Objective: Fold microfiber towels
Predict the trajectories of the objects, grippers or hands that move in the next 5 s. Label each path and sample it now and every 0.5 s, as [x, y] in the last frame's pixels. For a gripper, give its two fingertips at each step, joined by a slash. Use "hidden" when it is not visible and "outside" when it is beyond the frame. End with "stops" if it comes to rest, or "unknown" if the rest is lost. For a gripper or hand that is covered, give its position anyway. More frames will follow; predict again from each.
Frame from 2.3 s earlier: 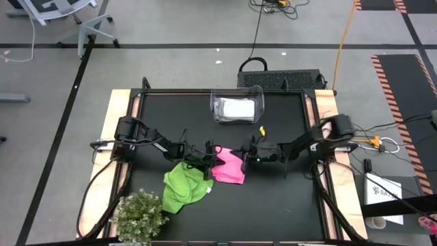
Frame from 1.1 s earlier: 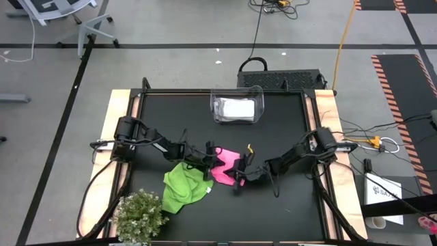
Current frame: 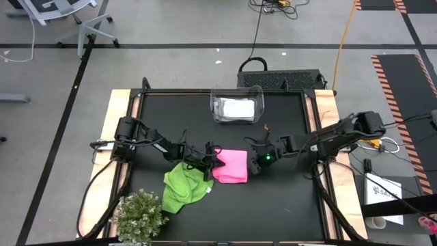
pink microfiber towel: [230, 166] [230, 166] [230, 166] [229, 166] [227, 166] [226, 165] [226, 166] [226, 167] [228, 159] [233, 138] [238, 118]
robot's left gripper: [225, 165]/[225, 166] [225, 165]/[225, 166] [225, 165]/[225, 166] [226, 156]/[226, 156] [203, 152]/[206, 155] [202, 148]/[208, 154] [208, 152]/[214, 159] [210, 154]/[213, 158] [212, 159]/[213, 159] [220, 152]/[220, 152] [233, 119]/[234, 119]
robot's right gripper: [247, 170]/[250, 169] [240, 167]/[245, 165] [240, 165]/[245, 163] [243, 164]/[243, 164] [237, 163]/[239, 161] [236, 163]/[238, 161] [236, 162]/[238, 161] [236, 162]/[238, 161] [236, 162]/[237, 161] [235, 155]/[235, 155] [240, 123]/[240, 123]

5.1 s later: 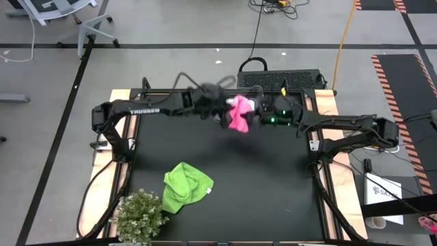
pink microfiber towel: [239, 113] [240, 87] [237, 103] [237, 104] stops
robot's left gripper: [235, 108]/[235, 108] [228, 86]/[228, 86] [231, 94]/[231, 94] [228, 97]/[228, 97] [225, 93]/[227, 96] [222, 86]/[226, 92] [220, 98]/[225, 103] [220, 103]/[225, 109] [231, 89]/[231, 89] [238, 96]/[238, 96] [234, 103]/[234, 103]
robot's right gripper: [241, 115]/[241, 115] [248, 84]/[248, 84] [240, 102]/[240, 102] [246, 108]/[246, 108] [247, 106]/[248, 105] [251, 99]/[254, 96] [246, 108]/[249, 105] [248, 107]/[250, 105] [266, 103]/[266, 103] [289, 96]/[289, 96] [275, 91]/[275, 91]

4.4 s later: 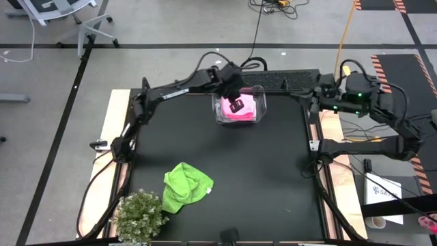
robot's left gripper: [241, 95]/[241, 95] [235, 101]/[235, 101] [227, 109]/[227, 109] [228, 97]/[228, 97] [193, 85]/[193, 85] [183, 77]/[183, 77] stops
robot's right gripper: [289, 96]/[289, 96] [278, 92]/[278, 92] [270, 93]/[270, 93] [255, 95]/[255, 95] [249, 110]/[249, 110] [236, 102]/[236, 102] [245, 108]/[245, 108] [249, 115]/[249, 115] [237, 106]/[237, 106] [234, 111]/[234, 111] [230, 105]/[230, 105]

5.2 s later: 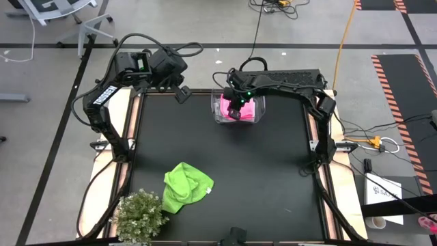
robot's left gripper: [183, 77]/[183, 77] [183, 77]/[183, 77] [183, 77]/[183, 77] [183, 77]/[183, 77] [181, 74]/[181, 74] [181, 74]/[181, 74] [181, 74]/[181, 74] [190, 103]/[190, 103] [186, 142]/[186, 142] [180, 162]/[181, 163] [190, 194]/[192, 198]
robot's right gripper: [227, 110]/[227, 110] [224, 116]/[224, 116] [233, 100]/[233, 100] [247, 104]/[247, 104] [244, 104]/[244, 104] [244, 114]/[244, 114] [243, 111]/[243, 111] [253, 101]/[253, 101] [248, 137]/[248, 137] [239, 151]/[239, 151] [243, 165]/[243, 165]

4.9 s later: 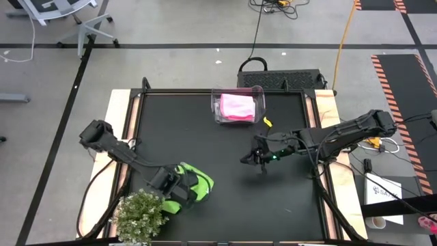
robot's left gripper: [188, 190]/[189, 192] [184, 197]/[189, 203] [186, 196]/[187, 198] [199, 183]/[199, 183] [200, 161]/[200, 161] [192, 163]/[192, 163] [188, 162]/[188, 162] [188, 158]/[188, 158] stops
robot's right gripper: [241, 161]/[241, 161] [247, 172]/[247, 172] [246, 170]/[246, 170] [246, 170]/[246, 170] [235, 172]/[235, 172] [226, 193]/[226, 191] [218, 188]/[219, 183] [210, 180]/[210, 175] [217, 183]/[216, 177] [214, 184]/[213, 179] [212, 194]/[212, 190]

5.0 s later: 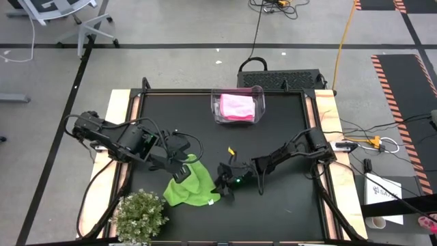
green microfiber towel: [192, 184] [201, 189] [242, 148] [238, 150] [244, 144] [245, 179] [244, 201] [242, 200] [245, 193] [248, 189] [249, 189]
robot's left gripper: [188, 157]/[188, 157] [188, 156]/[188, 157] [207, 149]/[207, 149] [206, 134]/[206, 134] [203, 128]/[203, 128] [197, 175]/[197, 175] [194, 206]/[194, 207] [198, 181]/[199, 181] [206, 163]/[206, 164] [208, 145]/[211, 149] [221, 158]/[222, 163]
robot's right gripper: [212, 194]/[212, 190] [223, 196]/[223, 196] [259, 142]/[259, 142] [267, 151]/[267, 151] [278, 134]/[278, 134] [282, 174]/[282, 174] [291, 207]/[291, 207] [277, 184]/[277, 184] [277, 170]/[277, 170] [277, 162]/[278, 158] [286, 163]/[288, 159]

